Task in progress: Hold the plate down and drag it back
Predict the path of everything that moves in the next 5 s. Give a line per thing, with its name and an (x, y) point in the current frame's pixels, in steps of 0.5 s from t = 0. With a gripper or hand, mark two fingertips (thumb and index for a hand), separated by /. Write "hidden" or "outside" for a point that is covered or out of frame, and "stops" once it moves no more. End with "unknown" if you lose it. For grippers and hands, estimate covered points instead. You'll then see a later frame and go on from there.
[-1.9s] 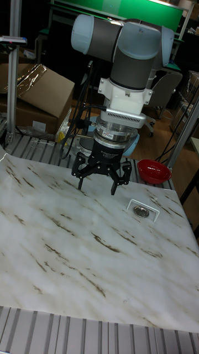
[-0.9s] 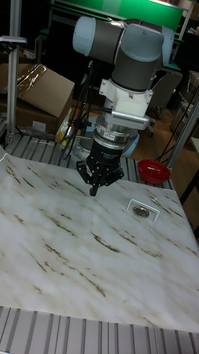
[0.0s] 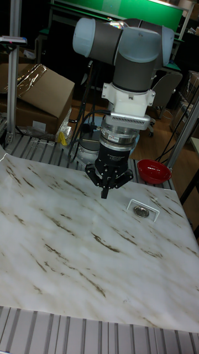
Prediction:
black two-finger gripper: (103, 198)/(105, 198) (105, 201)/(107, 201) (107, 204)/(109, 204) (108, 204)/(111, 204) (109, 202)/(112, 202) (113, 201)/(116, 201) (129, 199)/(131, 199) (131, 197)/(133, 198) (133, 195)/(135, 196) (135, 205)/(138, 205) (138, 217)/(141, 217)

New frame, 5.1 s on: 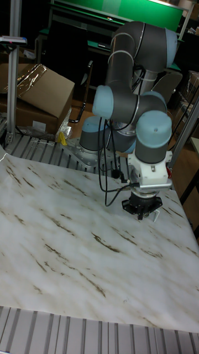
white U-shaped stand: (143, 209) (143, 209) (143, 209) (143, 209) (143, 209) (143, 209) (143, 209) (143, 209) (143, 208) (143, 206) (143, 205)
black two-finger gripper: (139, 219)/(141, 220) (137, 218)/(139, 218) (135, 217)/(137, 217) (134, 215)/(136, 215) (134, 213)/(136, 214) (136, 213)/(138, 213) (138, 212)/(140, 212) (140, 211)/(141, 211) stops

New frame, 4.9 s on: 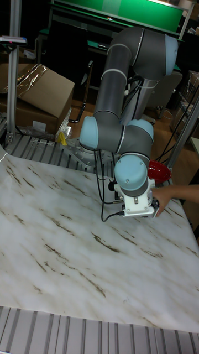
small round metal plate: (141, 212) (142, 212) (142, 213) (142, 213) (142, 214) (142, 215) (142, 215) (142, 215) (141, 217) (139, 220) (137, 222)
white U-shaped stand: (143, 205) (143, 205) (143, 204) (144, 204) (143, 204) (139, 201) (134, 197) (129, 192) (126, 191) stops
black two-finger gripper: (141, 210)/(142, 210) (140, 211)/(142, 211) (140, 211)/(141, 211) (139, 212)/(141, 212) (139, 217)/(140, 217) (139, 218)/(141, 219) (140, 219)/(142, 219) (141, 219)/(143, 219) (137, 220)/(139, 221) (130, 223)/(132, 224) (125, 224)/(127, 224)
human hand: (157, 216)/(140, 199) (157, 216)/(140, 199) (157, 215)/(140, 199) (156, 215)/(139, 200) (157, 215)/(139, 200) (154, 212)/(139, 198) (150, 207)/(138, 194) (146, 202)/(137, 191) outside outside outside

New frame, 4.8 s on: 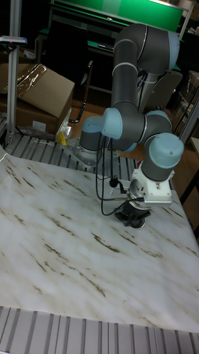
small round metal plate: (137, 222) (137, 222) (137, 222) (137, 222) (137, 222) (136, 223) (127, 224) (119, 225) (115, 226) stops
black two-finger gripper: (125, 225)/(127, 226) (124, 221)/(126, 222) (131, 218)/(133, 219) (143, 217)/(146, 217) (144, 218)/(146, 219) (142, 221)/(144, 221) (135, 222)/(137, 223) (128, 224)/(130, 225) (121, 224)/(123, 224) (115, 222)/(117, 223) (113, 224)/(115, 225)

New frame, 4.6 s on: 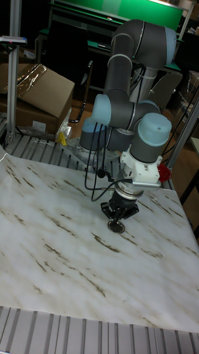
black two-finger gripper: (114, 222)/(116, 223) (112, 225)/(115, 225) (111, 227)/(113, 228) (111, 224)/(113, 224) (118, 201)/(120, 202) (122, 195)/(124, 196) (127, 190)/(129, 190) (124, 184)/(126, 185) (119, 180)/(122, 181) (108, 180)/(110, 180) (97, 179)/(99, 179)

